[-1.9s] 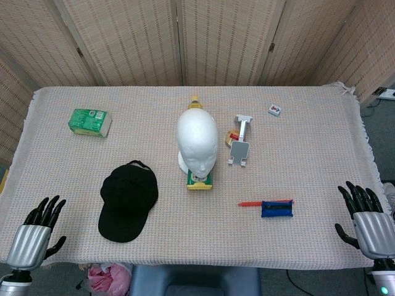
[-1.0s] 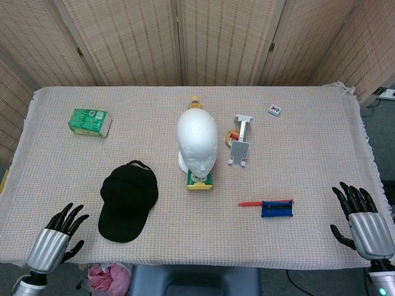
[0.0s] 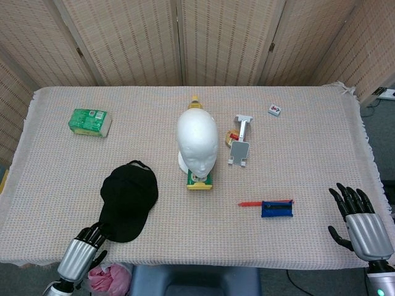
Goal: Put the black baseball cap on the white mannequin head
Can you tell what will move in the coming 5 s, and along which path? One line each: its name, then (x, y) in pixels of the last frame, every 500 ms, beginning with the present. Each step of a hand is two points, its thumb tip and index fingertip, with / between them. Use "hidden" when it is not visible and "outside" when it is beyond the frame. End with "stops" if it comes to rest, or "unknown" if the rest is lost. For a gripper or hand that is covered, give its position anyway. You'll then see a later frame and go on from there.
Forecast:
black baseball cap: (128, 201) (128, 201) (128, 201) (128, 201) (129, 200) (128, 195) (124, 190) (121, 187) (111, 179) (100, 165) (108, 146)
left robot hand: (106, 251)/(110, 230) (111, 248)/(115, 228) (112, 243)/(115, 226) (114, 239)/(115, 223) (116, 238)/(117, 221) (112, 232)/(112, 218) (106, 226)/(104, 213) (102, 222)/(99, 211) (91, 218)/(88, 207) (80, 205)/(76, 196) (84, 186)/(81, 175)
right robot hand: (330, 227)/(330, 189) (330, 227)/(330, 189) (330, 226)/(330, 188) (332, 225)/(332, 187) (334, 224)/(335, 187) (334, 225)/(335, 188) (332, 226)/(332, 189) (331, 228)/(331, 190) (331, 228)/(331, 191) (334, 227)/(334, 189) (338, 222)/(340, 185)

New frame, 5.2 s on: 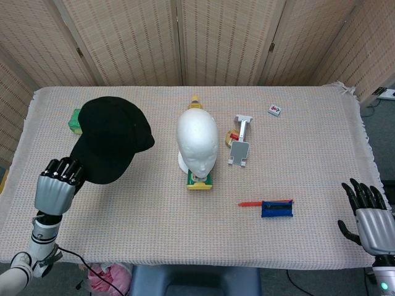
black baseball cap: (112, 139) (125, 122) (140, 109) (151, 99) (166, 95) (178, 104) (182, 124) (188, 140) (191, 146) stops
left robot hand: (86, 178)/(83, 166) (97, 160)/(96, 147) (108, 141)/(108, 126) (120, 128)/(121, 112) (135, 123)/(136, 107) (147, 130)/(150, 116) (154, 154)/(158, 141) (165, 173)/(170, 160) (172, 177)/(178, 160) (155, 176)/(163, 149) (113, 186)/(111, 152)
right robot hand: (339, 221)/(343, 183) (343, 218)/(347, 180) (345, 213)/(351, 176) (346, 210)/(353, 173) (346, 209)/(354, 172) (344, 212)/(350, 174) (342, 218)/(346, 179) (343, 221)/(347, 181) (344, 221)/(347, 182) (343, 221)/(347, 182) (339, 222)/(342, 183)

